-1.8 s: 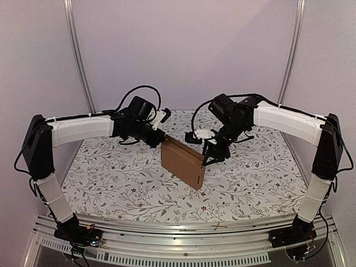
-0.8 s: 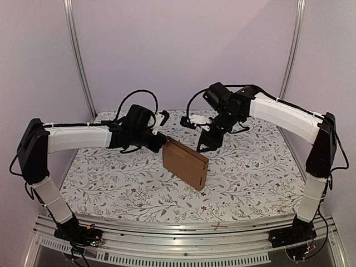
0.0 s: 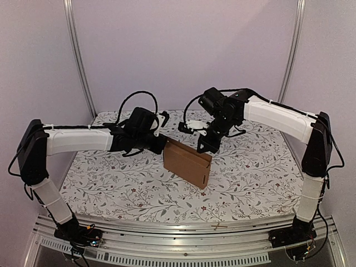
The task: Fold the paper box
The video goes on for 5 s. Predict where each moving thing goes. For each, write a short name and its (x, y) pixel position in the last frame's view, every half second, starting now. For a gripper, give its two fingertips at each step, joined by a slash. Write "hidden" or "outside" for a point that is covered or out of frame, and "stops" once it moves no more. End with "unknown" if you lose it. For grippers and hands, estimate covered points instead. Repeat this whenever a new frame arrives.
robot's left gripper: (166, 143)/(166, 143) (162, 148)/(165, 149) (145, 161)/(153, 164) (140, 151)/(150, 156) (139, 154)/(149, 159) (150, 130)/(163, 134) (151, 139)/(158, 141) (156, 143)/(162, 144) (158, 147)/(162, 148) (162, 148)/(162, 148) (167, 145)/(167, 145)
robot's right gripper: (198, 152)/(198, 152) (198, 150)/(198, 150) (196, 152)/(196, 152) (197, 153)/(197, 153) (196, 156)/(196, 156) (208, 149)/(210, 140) (218, 158)/(220, 149) (217, 156)/(220, 146) (217, 157)/(220, 147) (218, 159)/(220, 149) (221, 161)/(220, 153)

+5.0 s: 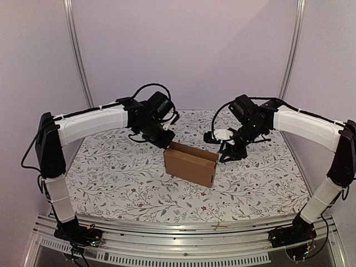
brown cardboard box: (191, 164) (191, 165) (192, 166) (191, 168) (192, 168) (193, 166) (193, 163) (200, 169) (206, 179) (207, 185) (207, 187)
robot's left gripper: (168, 145)/(168, 145) (169, 145)/(169, 145) (172, 145)/(172, 145) (173, 145)/(173, 145) (171, 146)/(171, 146) (170, 146)/(170, 146) (170, 146)/(170, 146) (169, 149)/(169, 149) (179, 206)/(183, 211) (178, 181)/(179, 182) (189, 195)/(189, 195)
robot's right gripper: (221, 161)/(220, 153) (219, 160)/(218, 157) (218, 162)/(218, 159) (217, 167)/(216, 163) (217, 170)/(216, 164) (219, 172)/(220, 162) (214, 181)/(217, 166) (221, 179)/(224, 163) (248, 178)/(250, 158) (225, 170)/(226, 166) (226, 186)/(227, 183)

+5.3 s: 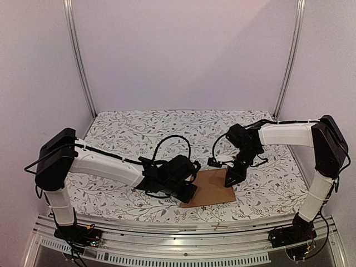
brown cardboard box: (207, 188) (208, 188) (208, 188) (208, 188) (207, 191) (205, 195) (204, 196) (204, 191) (208, 175) (210, 168) (210, 168)
robot's left gripper: (192, 194)/(192, 194) (193, 194)/(193, 194) (191, 191)/(193, 192) (171, 182)/(180, 185) (168, 197)/(177, 202) (164, 200)/(173, 204) (160, 198)/(169, 202) (158, 196)/(168, 201) (167, 190)/(180, 197) (176, 169)/(189, 176) (179, 124)/(189, 132)
robot's right gripper: (226, 186)/(227, 183) (232, 185)/(232, 184) (234, 189)/(234, 186) (224, 161)/(226, 153) (223, 179)/(225, 174) (221, 172)/(223, 168) (217, 179)/(218, 178) (217, 178)/(218, 177) (219, 177)/(220, 176) (220, 176)/(221, 175) (235, 158)/(239, 153)

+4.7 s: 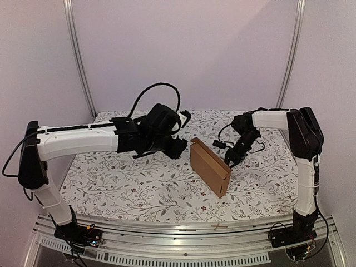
robot's left gripper: (173, 139)/(185, 147) (186, 130)/(194, 139) (190, 133)/(193, 138) (193, 137)/(195, 140) (195, 139)/(195, 139) stops
robot's right gripper: (225, 170)/(228, 169) (243, 150)/(249, 137) (250, 157)/(249, 149) (254, 175)/(250, 163) (250, 177)/(246, 165) (237, 177)/(234, 164) (233, 175)/(231, 165) (232, 173)/(231, 167) stops

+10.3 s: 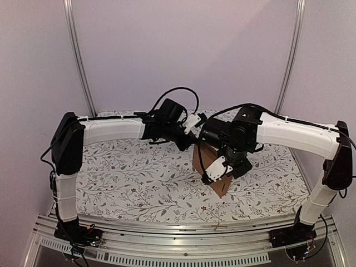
robot's right gripper: (231, 171)/(231, 171) (230, 171)/(230, 171) (231, 174)/(228, 170) (230, 175)/(228, 172) (229, 173)/(229, 173) (229, 175)/(229, 175) (228, 177)/(228, 177) (220, 176)/(218, 172) (221, 162)/(218, 153) (226, 156)/(227, 149) (218, 160)/(219, 156)

